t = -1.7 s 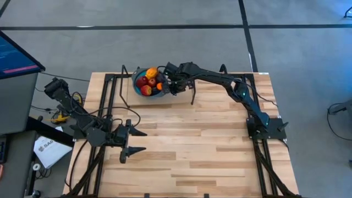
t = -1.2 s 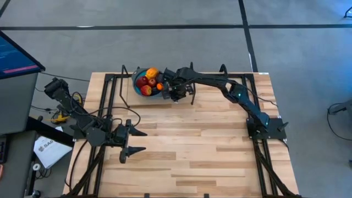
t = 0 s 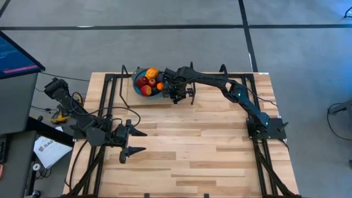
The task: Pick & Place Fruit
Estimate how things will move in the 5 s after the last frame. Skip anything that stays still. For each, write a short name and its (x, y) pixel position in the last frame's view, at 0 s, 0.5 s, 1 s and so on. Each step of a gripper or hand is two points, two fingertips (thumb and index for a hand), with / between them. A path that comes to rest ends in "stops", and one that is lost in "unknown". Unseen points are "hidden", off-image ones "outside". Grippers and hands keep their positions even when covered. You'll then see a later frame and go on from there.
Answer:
robot's left gripper: (147, 136)/(146, 148) (147, 136)/(146, 148) (147, 136)/(146, 148) (147, 136)/(146, 148) (147, 136)/(146, 148) (147, 136)/(146, 148) (147, 136)/(146, 148) (147, 136)/(146, 148) (148, 134)/(146, 147) (142, 105)/(141, 115) (134, 111)/(133, 116)
robot's right gripper: (173, 102)/(177, 102) (172, 99)/(175, 99) (177, 98)/(181, 97) (176, 97)/(181, 96) (169, 91)/(175, 90) (165, 90)/(169, 88) (162, 94)/(166, 92) (166, 128)/(165, 124) (180, 146)/(179, 142) (212, 136)/(209, 133) (210, 136)/(208, 133)

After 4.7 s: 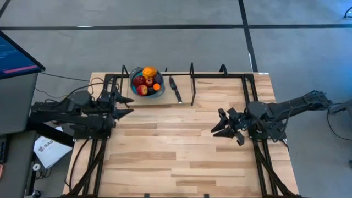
robot's left gripper: (136, 101)/(135, 110) (131, 114)/(131, 115) (131, 115)/(131, 115) (136, 119)/(136, 119) (139, 121)/(139, 121) (141, 123)/(141, 123) (142, 123)/(142, 123) (142, 123)/(142, 123) (142, 123)/(142, 123) (139, 116)/(139, 116) (138, 119)/(138, 119)
robot's right gripper: (213, 135)/(211, 131) (210, 144)/(207, 141) (219, 133)/(219, 133) (230, 123)/(230, 123) (225, 120)/(225, 120) (221, 108)/(221, 108) (221, 118)/(221, 118) stops

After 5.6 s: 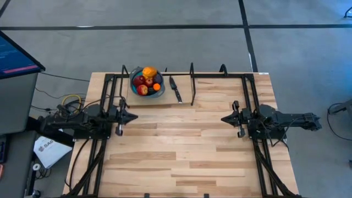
hand on the left: outside outside (50, 193)/(47, 186) (61, 147)/(58, 138) (45, 146)/(47, 135) (33, 156)/(30, 148) (30, 153)/(26, 145) (27, 151)/(23, 143) (28, 151)/(25, 143) (34, 150)/(30, 142) (40, 173)/(37, 165)
hand on the right: outside outside outside outside outside (1, 156)/(6, 149) (1, 166)/(6, 157) (29, 174)/(36, 169) (51, 170)/(60, 166) (61, 159)/(69, 153) outside

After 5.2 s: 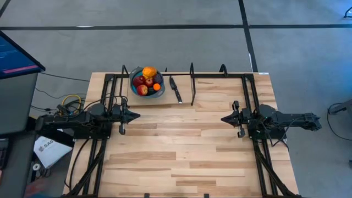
black computer mouse: hidden hidden hidden hidden hidden hidden hidden hidden hidden (7, 184) (13, 180)
hand on the right: outside outside outside outside outside outside outside outside outside (0, 185)/(8, 184) (1, 172)/(8, 178)

